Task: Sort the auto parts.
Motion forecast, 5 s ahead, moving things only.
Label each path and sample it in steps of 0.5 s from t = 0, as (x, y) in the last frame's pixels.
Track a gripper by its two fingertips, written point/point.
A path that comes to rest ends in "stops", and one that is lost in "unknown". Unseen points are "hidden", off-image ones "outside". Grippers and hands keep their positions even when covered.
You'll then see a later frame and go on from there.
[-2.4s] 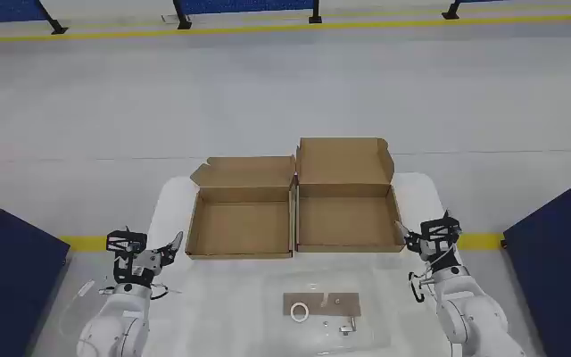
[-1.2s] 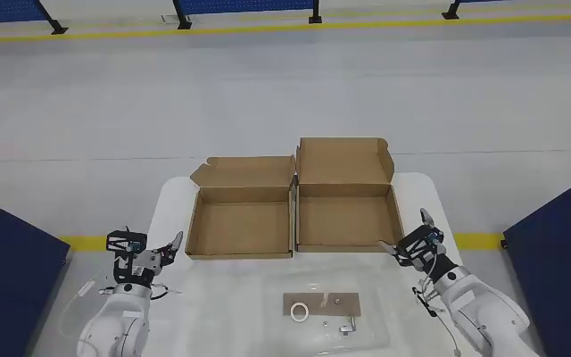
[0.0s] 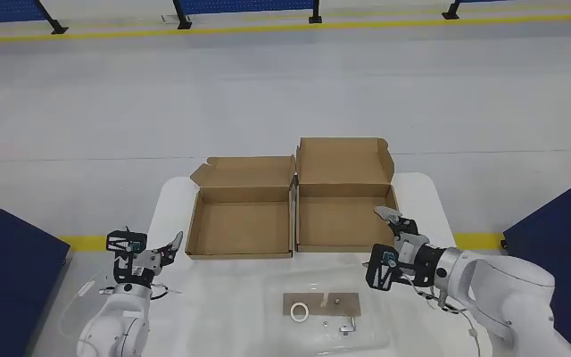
robot's right gripper: (364, 267)/(380, 205) (363, 273)/(369, 213) (361, 300)/(349, 241) (359, 299)/(340, 243) (357, 302)/(335, 245) (358, 301)/(337, 245) (357, 327)/(346, 265) (356, 334)/(344, 273) (352, 345)/(340, 284) (352, 348)/(339, 288) (349, 351)/(336, 291)

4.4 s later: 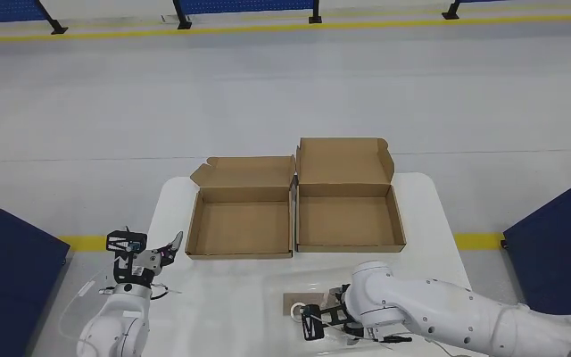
robot's right gripper: (353, 347)/(339, 287) (351, 349)/(338, 289) outside/(338, 298) (350, 355)/(338, 300) (338, 326)/(332, 286) (333, 309)/(329, 274) (332, 301)/(330, 268) (338, 321)/(333, 275) (347, 329)/(342, 301) (351, 338)/(345, 308) (349, 339)/(343, 310)

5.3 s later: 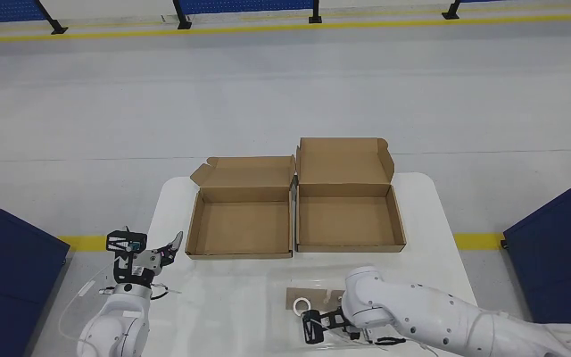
robot's right gripper: (349, 338)/(343, 311) (348, 337)/(343, 313) (346, 329)/(344, 321) (344, 326)/(344, 324) (346, 334)/(339, 308) (354, 347)/(340, 294) (348, 331)/(342, 310) (348, 330)/(343, 311) (345, 324)/(344, 317) (338, 326)/(337, 318) (339, 325)/(338, 317)

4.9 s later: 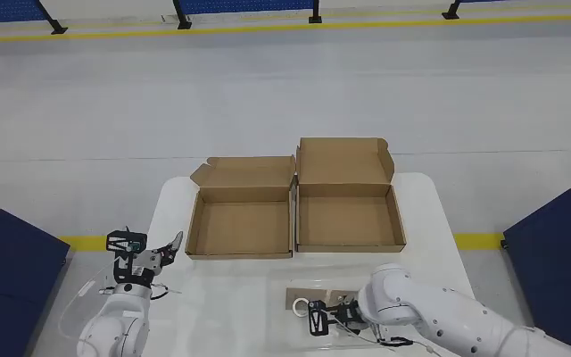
L-shaped metal part: hidden hidden (344, 307) (343, 306) (344, 297) (346, 283) (347, 279) (360, 270) (383, 267) (415, 262) (422, 266)
robot's right gripper: (339, 325)/(338, 317) (337, 323)/(336, 315) (335, 315)/(334, 308) (345, 310)/(344, 303) (345, 301)/(344, 294) (363, 280)/(359, 275) (360, 278)/(355, 274) (382, 262)/(372, 262) (405, 257)/(391, 258) (442, 246)/(426, 252) (439, 252)/(424, 258)

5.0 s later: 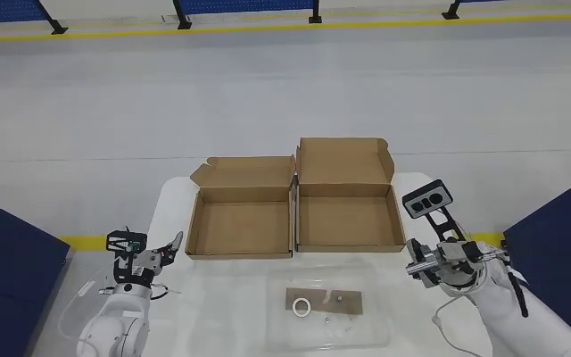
L-shaped metal part: (422, 266) (377, 272) (373, 273) (402, 260) (425, 252) (424, 235) (421, 219) (415, 227) (406, 255) (380, 255) (354, 255)
robot's right gripper: (439, 252)/(424, 258) (398, 259)/(385, 263) (395, 260)/(382, 264) (426, 243)/(412, 251) (442, 237)/(427, 246) (446, 231)/(431, 240) (434, 206)/(420, 215) (429, 218)/(415, 227) (428, 240)/(413, 248) (382, 250)/(371, 253) (365, 248)/(358, 249)

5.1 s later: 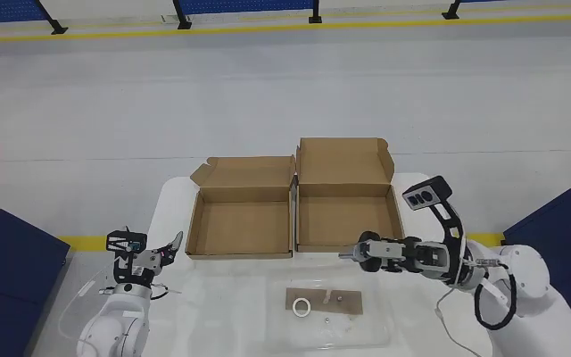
L-shaped metal part: (349, 255) (355, 215) (360, 210) (357, 204) hidden hidden hidden hidden hidden hidden hidden
robot's right gripper: (365, 247)/(358, 248) (359, 212)/(361, 211) (363, 211)/(367, 209) (349, 200)/(354, 198) (342, 211)/(348, 210) (351, 210)/(357, 209) (366, 216)/(372, 216) (370, 217)/(376, 217) (370, 219)/(376, 219) (368, 220)/(375, 220) (352, 217)/(390, 216)

